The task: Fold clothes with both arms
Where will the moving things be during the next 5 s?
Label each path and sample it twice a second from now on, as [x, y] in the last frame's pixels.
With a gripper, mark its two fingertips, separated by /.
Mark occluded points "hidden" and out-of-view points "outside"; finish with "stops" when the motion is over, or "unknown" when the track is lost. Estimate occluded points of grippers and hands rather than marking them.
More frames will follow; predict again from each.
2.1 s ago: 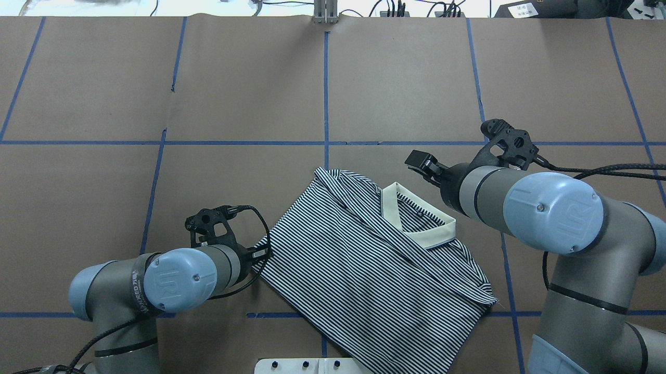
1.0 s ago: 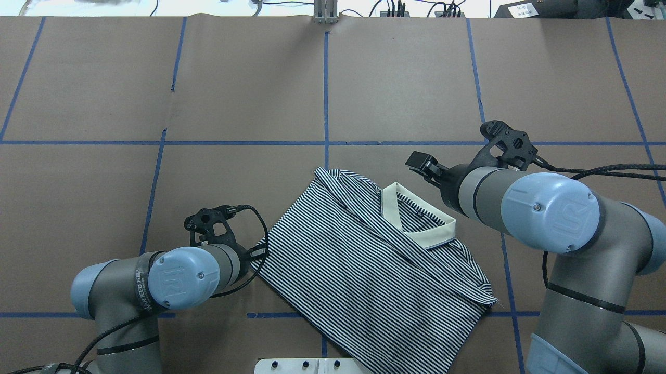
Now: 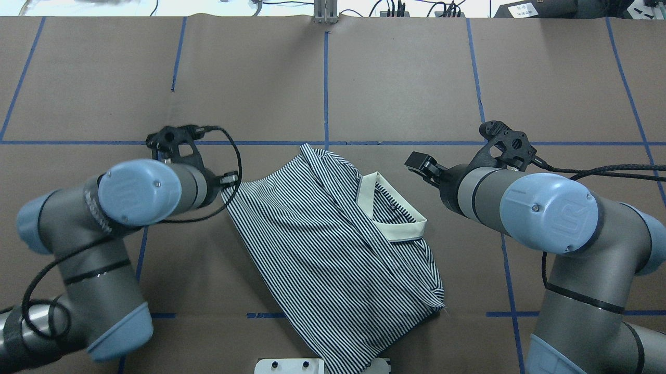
striped polo shirt: [338, 250] [299, 200] [290, 189] stops
robot's left gripper: [220, 185]/[221, 185] [233, 94]/[234, 94] [239, 75]/[246, 73] [208, 86]/[225, 81] [204, 89]/[220, 83] stops
robot's right gripper: [413, 166]/[448, 192] [411, 166]/[446, 192] [397, 165]/[432, 191] [338, 187]/[376, 204] [323, 230]/[364, 232] [311, 248]/[351, 247] [308, 256]/[348, 254] [311, 261]/[351, 257] [324, 261]/[363, 257] [364, 253]/[403, 246] [374, 240]/[414, 231]

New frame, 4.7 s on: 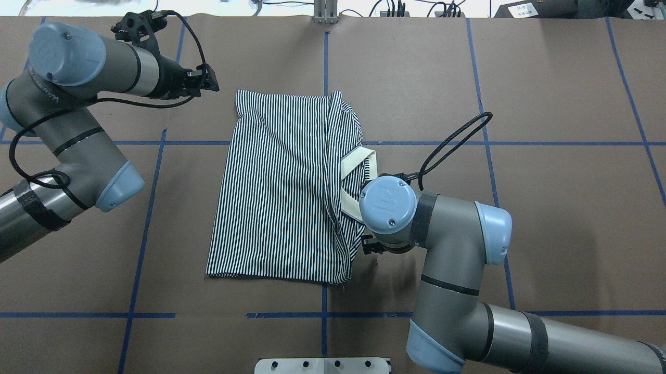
robot's left gripper: [200, 92]/[217, 87] [199, 92]/[216, 87] [197, 93]/[214, 87] [196, 93]/[213, 87] [195, 94]/[211, 88] [194, 93]/[211, 88] [193, 91]/[210, 85] [193, 87]/[209, 82] [189, 83]/[206, 78] stops
robot's right gripper: [379, 250]/[418, 242] [357, 229]/[397, 221] [318, 213]/[356, 206] [323, 211]/[360, 204] [328, 208]/[365, 201] [347, 192]/[384, 185] [362, 186]/[400, 179] [342, 189]/[381, 189] [321, 219]/[356, 235] [319, 246]/[343, 265] [321, 252]/[345, 271]

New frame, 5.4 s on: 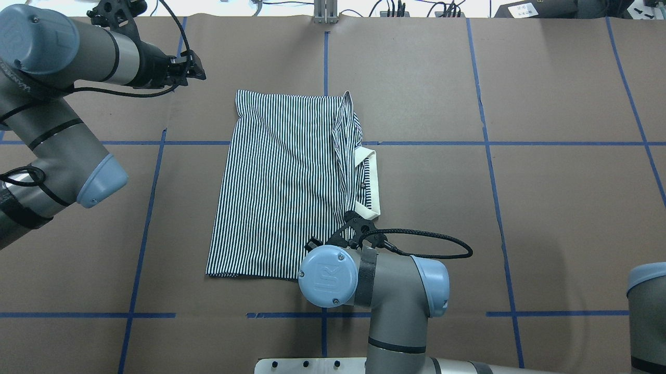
striped polo shirt: [290, 188] [290, 188] [291, 188] [297, 193] [302, 198] [303, 199] [303, 199] [303, 199] [303, 199] [304, 200] [308, 205]
robot's left gripper: [187, 81]/[204, 75] [187, 81]/[203, 75] [186, 81]/[203, 75] [191, 94]/[209, 86] [211, 179]/[229, 169] [217, 256]/[236, 246] [220, 280]/[240, 271] [223, 289]/[241, 280] [226, 292]/[241, 285] [233, 292]/[235, 291] [237, 292]/[238, 291]
robot's right gripper: [327, 253]/[349, 271] [333, 259]/[349, 272] [338, 267]/[339, 268] [345, 264]/[347, 265] [357, 264]/[359, 265] stops

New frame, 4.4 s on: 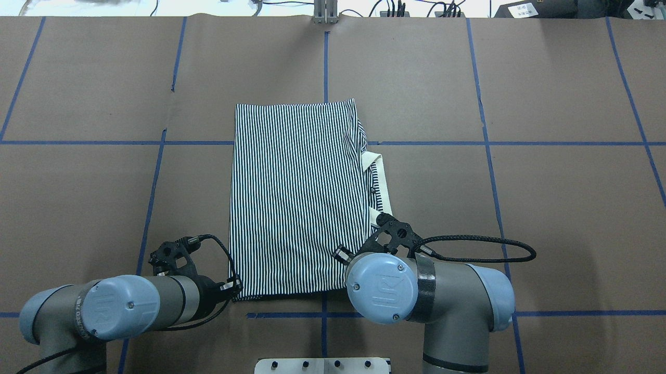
striped polo shirt: [303, 199] [307, 204] [311, 207] [311, 184] [311, 169] [312, 162] [312, 156] [313, 152] stops
robot's left gripper: [231, 293]/[238, 290] [236, 292]/[237, 292] [243, 287]/[243, 287] [246, 204]/[247, 204] [226, 145]/[227, 145] [232, 134]/[233, 133] [233, 131]/[233, 130] [217, 91]/[226, 89] [200, 74]/[218, 71] [132, 68]/[150, 69] outside/[7, 42]
robot's right gripper: [359, 267]/[360, 268] [359, 266]/[361, 267] [373, 268]/[375, 270] [369, 209]/[371, 210] [348, 137]/[349, 139] [344, 117]/[345, 118] [344, 115]/[345, 116] [356, 81]/[364, 87] [363, 53]/[390, 73] [455, 52]/[489, 65] [632, 44]/outside

